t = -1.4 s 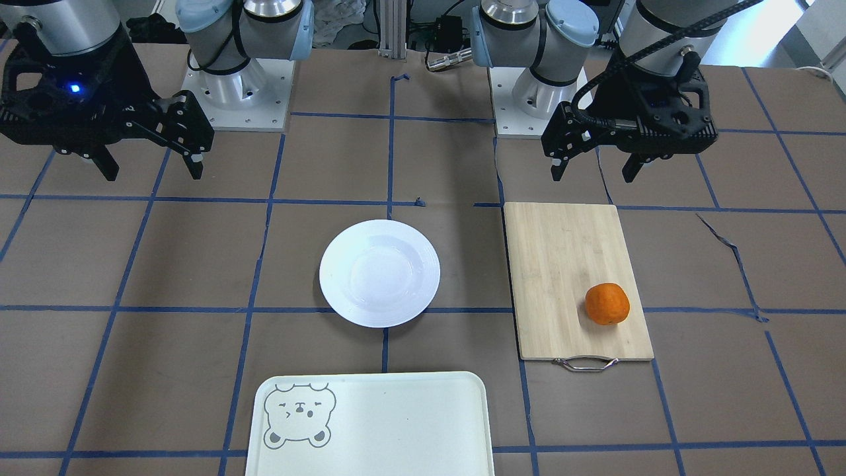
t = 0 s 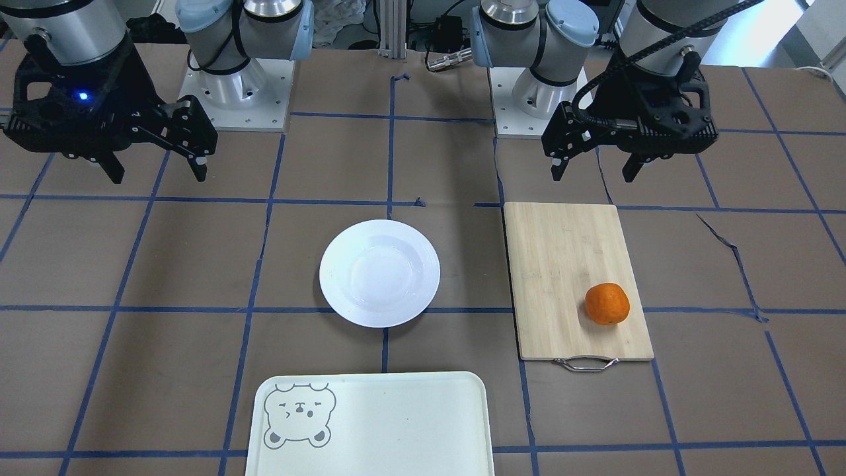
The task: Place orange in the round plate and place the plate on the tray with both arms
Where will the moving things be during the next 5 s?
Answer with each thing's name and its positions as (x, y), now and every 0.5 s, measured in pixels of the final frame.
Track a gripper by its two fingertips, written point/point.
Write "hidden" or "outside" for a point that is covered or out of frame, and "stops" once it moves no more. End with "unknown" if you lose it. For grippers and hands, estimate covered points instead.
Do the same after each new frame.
orange: (607, 304) (607, 304) (607, 304) (607, 304) (607, 304) (607, 304) (604, 307) (528, 296) (424, 279) (380, 262) (369, 262)
robot's left gripper: (624, 175)/(559, 175) (628, 176)/(562, 176) (624, 208)/(562, 210) (644, 272)/(588, 278) (638, 290)/(588, 292) (632, 300)/(583, 300) (625, 308)/(587, 307) (574, 307)/(537, 312) (444, 274)/(408, 282) (398, 251)/(363, 258) (405, 260)/(359, 268)

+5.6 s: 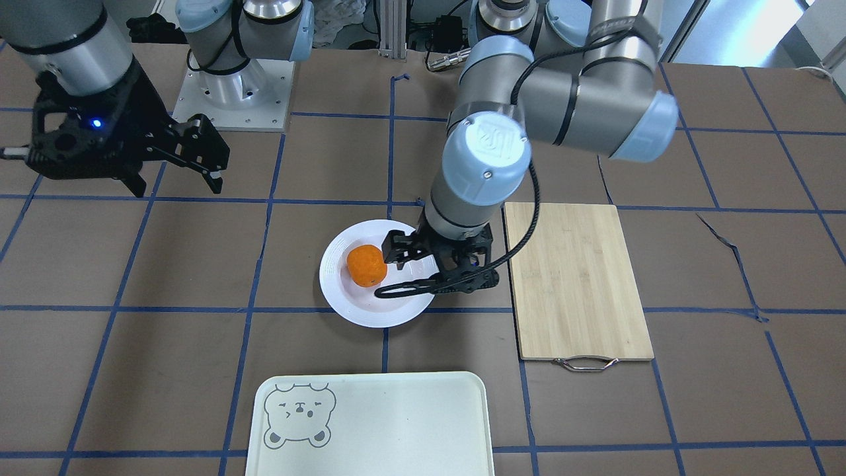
orange: (368, 266) (368, 266) (368, 266) (368, 266) (368, 266) (380, 263) (386, 264) (389, 267) (391, 276) (392, 297) (392, 318)
round white plate: (379, 272) (379, 272) (379, 272) (379, 272) (379, 272) (379, 272) (382, 274) (387, 277) (387, 284) (378, 302) (369, 319)
robot's left gripper: (456, 255)/(403, 262) (534, 209)/(470, 211) (551, 183)/(487, 185) (559, 173)/(495, 174) (580, 152)/(515, 152) (590, 156)/(525, 157) stops
robot's right gripper: (217, 188)/(146, 192) (262, 235)/(206, 239) (313, 270)/(267, 274) (334, 274)/(292, 278) (344, 276)/(303, 279) (354, 274)/(314, 274) (369, 271)/(330, 269) (362, 276)/(343, 275) (354, 276)/(350, 276) (350, 273)/(347, 273) (341, 288)/(339, 288)

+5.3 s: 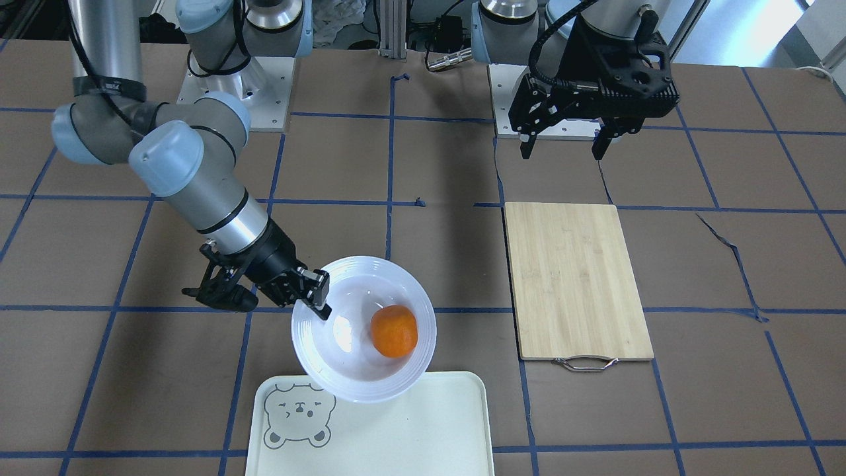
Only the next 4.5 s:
orange: (393, 331) (391, 378) (390, 425) (387, 449) (383, 463) (374, 472) (364, 475) stops
round white plate: (364, 329) (361, 376) (359, 422) (360, 439) (363, 445) stops
robot's right gripper: (329, 317)/(326, 317) (317, 408)/(314, 408) (320, 431)/(318, 430) (325, 439)/(323, 438) (328, 446)/(311, 441) (302, 439)/(257, 426) (256, 389)/(201, 372) (236, 293)/(166, 281) (232, 197)/(158, 196) (227, 179)/(149, 184)

